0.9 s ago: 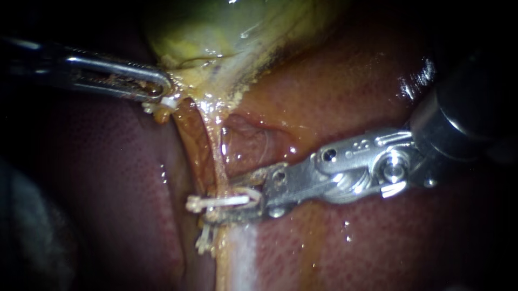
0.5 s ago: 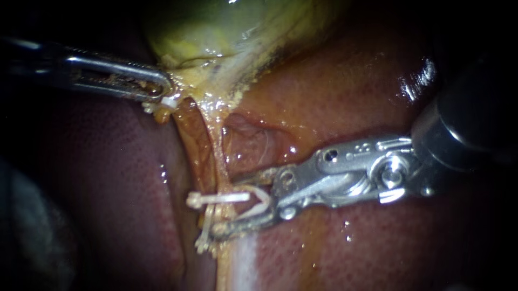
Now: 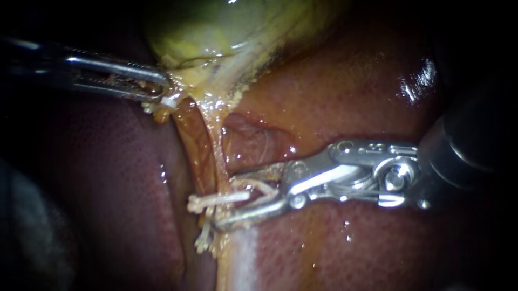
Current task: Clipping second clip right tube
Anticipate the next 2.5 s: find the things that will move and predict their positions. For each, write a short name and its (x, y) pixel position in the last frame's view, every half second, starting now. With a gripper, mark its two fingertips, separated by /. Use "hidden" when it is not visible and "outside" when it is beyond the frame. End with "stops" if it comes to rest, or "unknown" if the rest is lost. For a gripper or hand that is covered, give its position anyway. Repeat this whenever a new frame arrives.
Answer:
white surgical clip: (231, 200) (222, 200) (213, 200) (203, 207) (196, 210) (195, 208)
thin tan tissue tube: (224, 195) (220, 195) (215, 195) (208, 197) (203, 198) (202, 197)
right gripper: (215, 226)/(227, 179) (196, 223)/(206, 181) (177, 220)/(185, 182) (163, 229)/(170, 190) (156, 221)/(159, 197) (154, 210)/(154, 199)

